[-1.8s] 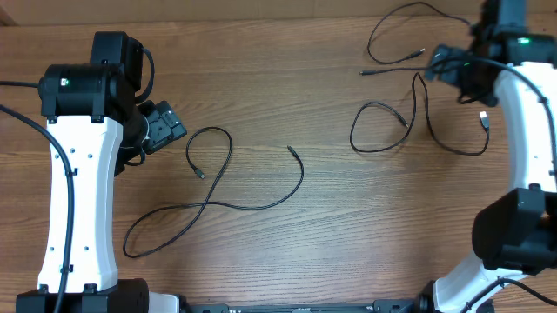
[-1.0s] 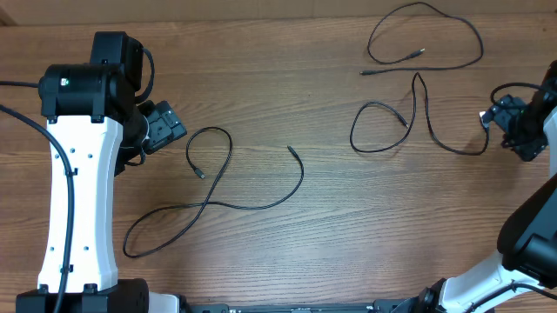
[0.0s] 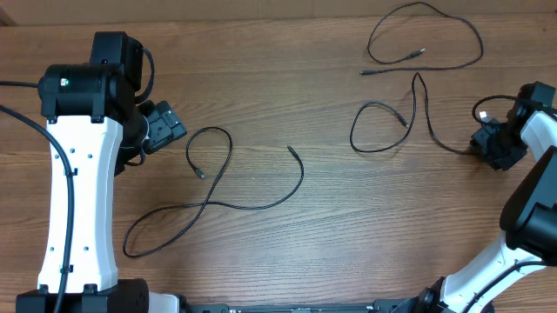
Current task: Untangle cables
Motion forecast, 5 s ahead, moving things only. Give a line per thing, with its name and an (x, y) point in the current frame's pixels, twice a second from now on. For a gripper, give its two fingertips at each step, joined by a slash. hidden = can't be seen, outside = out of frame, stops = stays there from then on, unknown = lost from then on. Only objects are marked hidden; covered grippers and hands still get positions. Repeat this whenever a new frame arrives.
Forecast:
black cable with silver USB plug: (419, 121) (419, 121) (421, 116) (423, 117) (423, 117) (423, 120) (424, 126) (426, 127) stops
robot's right gripper: (475, 149)/(486, 160) (477, 154)/(478, 154) (514, 113)/(514, 113) (503, 64)/(507, 68) (422, 70)/(432, 74) (411, 103)/(411, 103) (407, 117)/(407, 117) (401, 126)/(407, 127) (409, 80)/(431, 88) (411, 107)/(420, 110) (411, 121)/(411, 121)

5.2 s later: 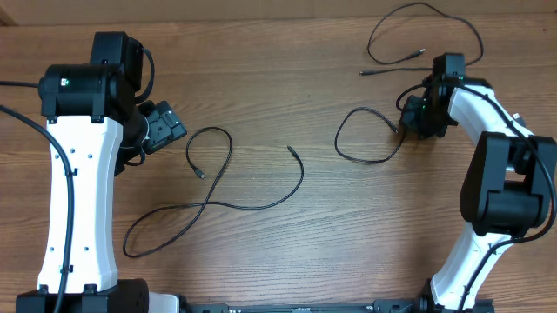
black cable with silver USB plug: (428, 131) (430, 129) (430, 129) (430, 129) (430, 129) (430, 129) (430, 129) (426, 124) (418, 118) stops
robot's right gripper: (408, 127)/(408, 127) (401, 106)/(429, 117) (463, 73)/(502, 94) (530, 103)/outside (522, 122)/(546, 147) (505, 138)/(525, 163) (500, 148)/(513, 164) (502, 145)/(505, 149) (477, 109)/(488, 121) (497, 78)/(517, 101) (399, 112)/(424, 126)

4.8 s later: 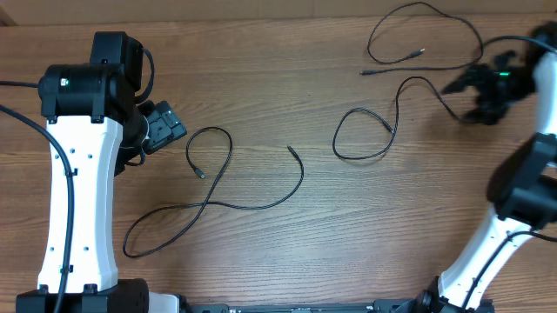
black cable with silver USB plug: (415, 116) (415, 116) (415, 116) (416, 115) (418, 112) (420, 110) (440, 96) (433, 96) stops
robot's right gripper: (437, 96)/(457, 116) (367, 121)/(393, 128) (331, 112)/(354, 113) (328, 113)/(349, 115) (330, 131)/(346, 134) (337, 126)/(337, 126) (386, 104)/(386, 104) (363, 102)/(363, 102) (353, 75)/(382, 89) (418, 74)/(433, 82) (418, 92)/(418, 92)

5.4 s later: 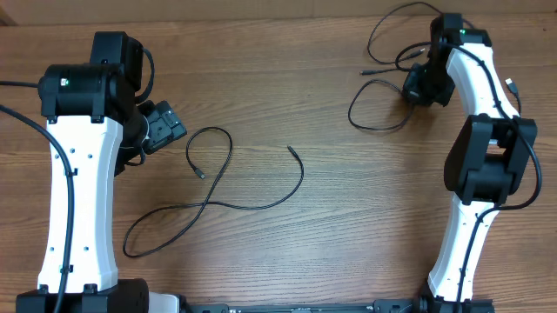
robot's right gripper: (414, 103)/(414, 103) (405, 98)/(430, 109) (418, 72)/(454, 91) (381, 52)/(423, 68) (318, 78)/(367, 80) (343, 133)/(394, 133) (337, 148)/(385, 149) (326, 151)/(371, 153) (321, 153)/(365, 155) (316, 149)/(359, 151) (309, 150)/(351, 151)

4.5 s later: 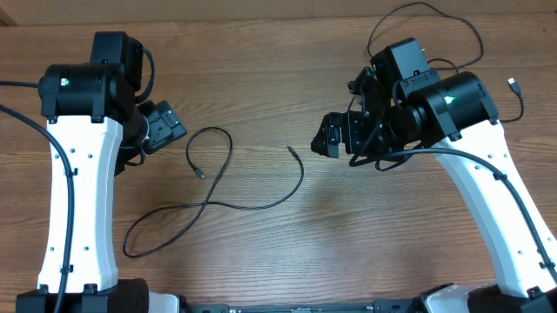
robot's right gripper: (316, 149)/(359, 151) (309, 150)/(351, 151) (280, 163)/(322, 154) (276, 166)/(317, 156) (276, 166)/(317, 157) (276, 166)/(317, 157) (275, 165)/(316, 155) (268, 153)/(310, 145) (279, 153)/(324, 156) (282, 167)/(324, 168) (278, 162)/(319, 164)

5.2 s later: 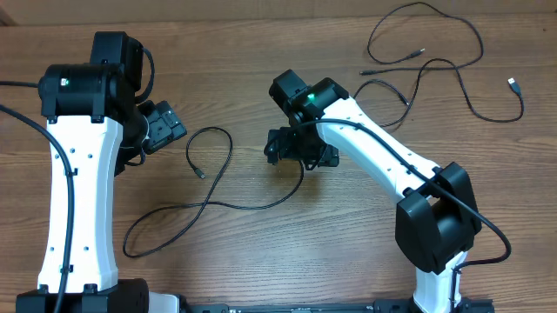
long black figure-eight cable: (210, 192) (210, 192) (210, 192) (210, 192) (211, 192) (217, 192) (234, 189) (261, 179) (293, 170) (327, 161) (334, 159)
robot's right gripper: (277, 162)/(318, 164) (277, 161)/(319, 163) (286, 176)/(318, 176) (296, 181)/(310, 182) (306, 181)/(309, 181) (315, 188)/(315, 188) (332, 170)/(332, 170) (360, 150)/(360, 150) (398, 150)/(398, 150) (458, 130)/(458, 130) (424, 127)/(424, 127)

